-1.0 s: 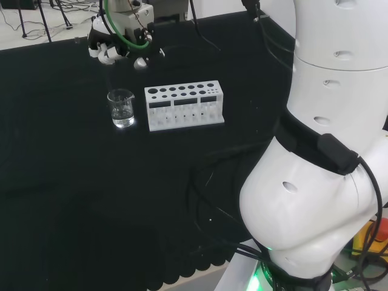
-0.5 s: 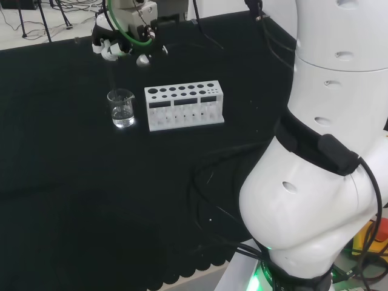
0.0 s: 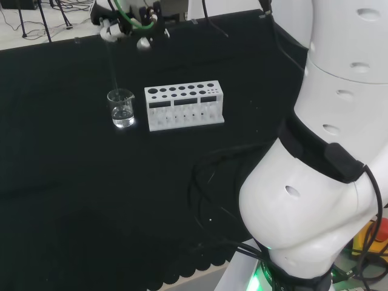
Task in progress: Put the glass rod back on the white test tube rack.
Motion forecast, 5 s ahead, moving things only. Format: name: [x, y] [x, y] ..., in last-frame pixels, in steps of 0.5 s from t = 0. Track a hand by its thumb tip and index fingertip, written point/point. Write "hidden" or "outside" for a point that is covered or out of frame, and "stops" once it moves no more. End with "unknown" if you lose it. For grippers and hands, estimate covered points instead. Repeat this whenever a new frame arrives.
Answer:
clear glass rod: [112, 61] [141, 51] [170, 41] [189, 40] [192, 50] [191, 53] [192, 54] [191, 54] [192, 56] [192, 58] [192, 60]
white and black robot hand: [109, 38]/[98, 22] [139, 28]/[129, 15] [169, 18]/[160, 7] [190, 17]/[181, 8] [193, 27]/[184, 18] [192, 31]/[183, 21] [193, 31]/[185, 22] [192, 32]/[183, 22] [193, 34]/[185, 25] [193, 37]/[184, 28] [193, 38]/[184, 29]

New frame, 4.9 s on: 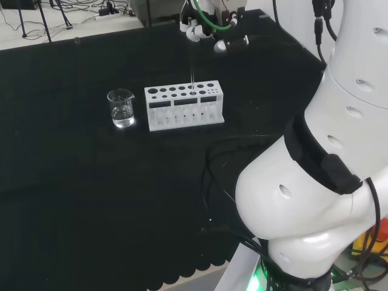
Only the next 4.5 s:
clear glass rod: [192, 59] [192, 60] [193, 65] [193, 70] [193, 74] [193, 78] [192, 79] [192, 79] [190, 80] [189, 81]
white and black robot hand: [193, 38]/[184, 28] [193, 38]/[184, 29] [194, 44]/[185, 35] [195, 49]/[186, 41] [195, 54]/[187, 46] [194, 59]/[186, 51] [195, 61]/[187, 53] [196, 62]/[187, 51] [200, 57]/[190, 44] [202, 55]/[191, 39]

